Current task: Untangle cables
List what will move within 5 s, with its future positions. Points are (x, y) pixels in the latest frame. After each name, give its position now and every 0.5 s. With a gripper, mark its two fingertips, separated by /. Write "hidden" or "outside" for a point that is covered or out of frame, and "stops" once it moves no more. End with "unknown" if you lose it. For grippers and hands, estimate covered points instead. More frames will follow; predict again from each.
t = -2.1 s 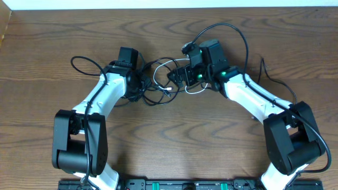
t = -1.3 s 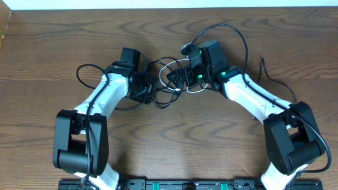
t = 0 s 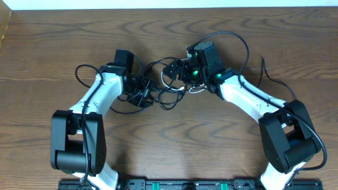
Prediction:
white cable: (191, 80) (193, 80) (192, 80) (191, 82) (192, 89) (193, 93) (191, 94) (189, 94) stops
short black cable: (167, 82) (167, 82) (167, 82) (168, 85) (168, 92) (169, 95) (169, 97) (169, 97) (167, 97) (167, 94) (167, 94)
robot's left gripper: (153, 103)/(159, 91) (151, 104)/(157, 91) (152, 113)/(162, 91) (153, 114)/(163, 92) (149, 112)/(159, 91) (138, 106)/(148, 86) (133, 111)/(144, 91) (132, 111)/(144, 91) (134, 111)/(147, 91) (147, 97)/(151, 84) (145, 93)/(147, 87)
robot's right gripper: (164, 71)/(178, 76) (179, 69)/(196, 67) (166, 77)/(177, 72) (170, 89)/(180, 85) (172, 99)/(181, 97) (171, 110)/(178, 107) (165, 102)/(170, 94) (159, 110)/(162, 103) (159, 94)/(159, 94) (158, 92)/(158, 92) (156, 90)/(156, 90)

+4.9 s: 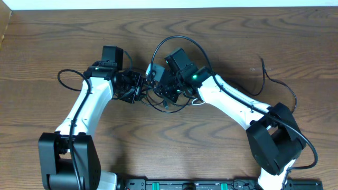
long black cable: (201, 90) (200, 90) (200, 90) (199, 90) (199, 89) (198, 89) (196, 87) (194, 86) (193, 87) stops
robot's left gripper: (145, 94)/(148, 86) (142, 89)/(143, 88) (135, 95)/(139, 83) (136, 103)/(139, 88) (140, 97)/(141, 94) (138, 93)/(139, 92) (128, 92)/(128, 91) (126, 85)/(126, 84) (125, 87)/(125, 86) (120, 94)/(121, 94) (121, 106)/(122, 105)
robot's right gripper: (156, 91)/(156, 91) (156, 91)/(156, 91) (153, 93)/(153, 93) (153, 94)/(153, 94) (150, 96)/(150, 96) (151, 100)/(151, 100) (156, 107)/(156, 107) (158, 105)/(158, 105) (158, 109)/(159, 100) (149, 96)/(152, 90) (148, 94)/(158, 92)

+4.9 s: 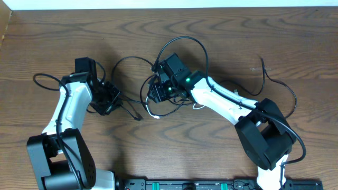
white cable: (183, 97) (183, 97) (184, 97) (188, 94) (193, 91) (197, 91) (200, 94) (204, 98) (205, 100) (205, 100) (204, 93)
robot's right gripper: (148, 95)/(159, 92) (147, 90)/(157, 94) (145, 92)/(146, 92) (138, 75)/(138, 75) (153, 57)/(153, 57) (164, 71)/(164, 71) (188, 76)/(188, 76) (198, 84)/(204, 85) (196, 86)/(213, 90) (189, 83)/(205, 80) (198, 80)/(198, 80)

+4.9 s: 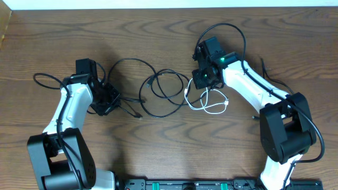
white cable: (205, 99) (200, 69) (222, 53) (272, 46) (249, 49) (223, 63) (216, 83) (216, 90) stops
short black cable: (165, 93) (164, 88) (167, 94) (177, 99) stops
robot's right gripper: (198, 81)/(198, 81) (201, 35)/(201, 35) (254, 13)/(254, 13) outside outside (259, 34)/(259, 34) (223, 67)/(223, 67) (207, 80)/(216, 77) (203, 82)/(216, 77) (202, 82)/(221, 73) (209, 89)/(221, 84)

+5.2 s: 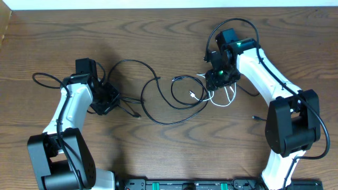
white cable: (217, 91) (214, 92) (203, 83) (193, 47) (232, 51) (271, 54) (296, 66) (302, 74) (305, 78) stops
short black cable: (177, 99) (177, 99) (176, 98) (174, 89) (176, 91) (178, 94) stops
robot's left gripper: (118, 104)/(119, 103) (118, 104)/(119, 103) (118, 104)/(119, 103) (118, 103)/(118, 102) (118, 103)/(118, 102) (118, 103)/(118, 102) (118, 103)/(118, 102) (118, 103)/(118, 102) (116, 104)/(120, 99) (112, 108)/(122, 97) (112, 100)/(125, 89)
robot's right gripper: (207, 87)/(217, 84) (202, 84)/(203, 84) (196, 73)/(196, 73) (202, 40)/(202, 40) (229, 28)/(229, 28) (280, 34)/(280, 34) (315, 66)/(317, 67) (315, 65)/(336, 80) (281, 53)/(305, 62) (247, 56)/(271, 61) (217, 65)/(234, 69)

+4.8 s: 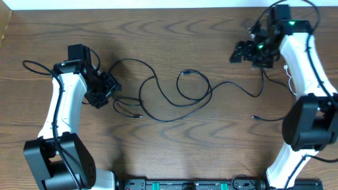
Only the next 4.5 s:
short black cable: (178, 95) (178, 95) (178, 95) (178, 95) (177, 97) (173, 95) (167, 90) (165, 88) (166, 89) (167, 90)
robot's left gripper: (109, 101)/(121, 90) (120, 94)/(133, 85) (125, 91)/(138, 83) (125, 90)/(139, 82) (125, 90)/(139, 82) (125, 90)/(138, 82) (124, 90)/(138, 82) (122, 99)/(136, 90) (121, 109)/(135, 101) (125, 110)/(135, 101)
robot's right gripper: (230, 60)/(249, 65) (200, 78)/(212, 79) (190, 88)/(194, 88) (179, 85)/(185, 84) (174, 98)/(180, 95) (173, 85)/(173, 85) (166, 60)/(166, 60) (172, 50)/(172, 50) (173, 57)/(173, 57) (172, 60)/(172, 60)

